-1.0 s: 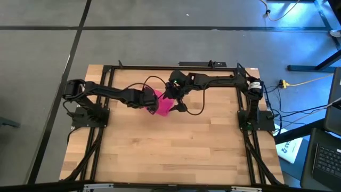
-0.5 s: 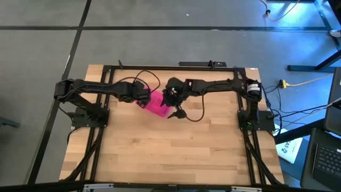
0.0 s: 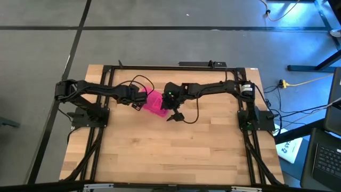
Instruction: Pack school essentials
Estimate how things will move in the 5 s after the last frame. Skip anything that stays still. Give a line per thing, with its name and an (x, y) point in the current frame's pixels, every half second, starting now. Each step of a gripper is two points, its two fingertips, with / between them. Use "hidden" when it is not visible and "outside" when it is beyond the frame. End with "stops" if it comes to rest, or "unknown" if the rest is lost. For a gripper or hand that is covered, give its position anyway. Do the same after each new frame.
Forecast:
pink plastic pencil box: (154, 102) (157, 97) (159, 93) (161, 90) stops
robot's left gripper: (126, 96)/(134, 101) (132, 97)/(139, 103) (135, 99)/(142, 105) (133, 96)/(140, 102) (134, 96)/(140, 102) (134, 96)/(140, 103) (132, 91)/(134, 93) (122, 89)/(122, 89) (118, 89)/(118, 89) (121, 91)/(121, 91) (128, 98)/(128, 98)
robot's right gripper: (167, 121)/(161, 109) (168, 115)/(164, 104) (170, 111)/(168, 100) (174, 106)/(172, 94) (179, 103)/(177, 91) (193, 100)/(192, 88) (196, 103)/(198, 90) (207, 91)/(208, 86) (214, 90)/(214, 90) (214, 96)/(214, 96) (213, 99)/(213, 99)

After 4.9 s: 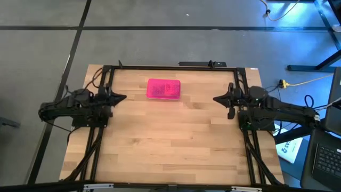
robot's left gripper: (126, 96)/(126, 96) (131, 99)/(131, 99) (135, 101)/(135, 101) stops

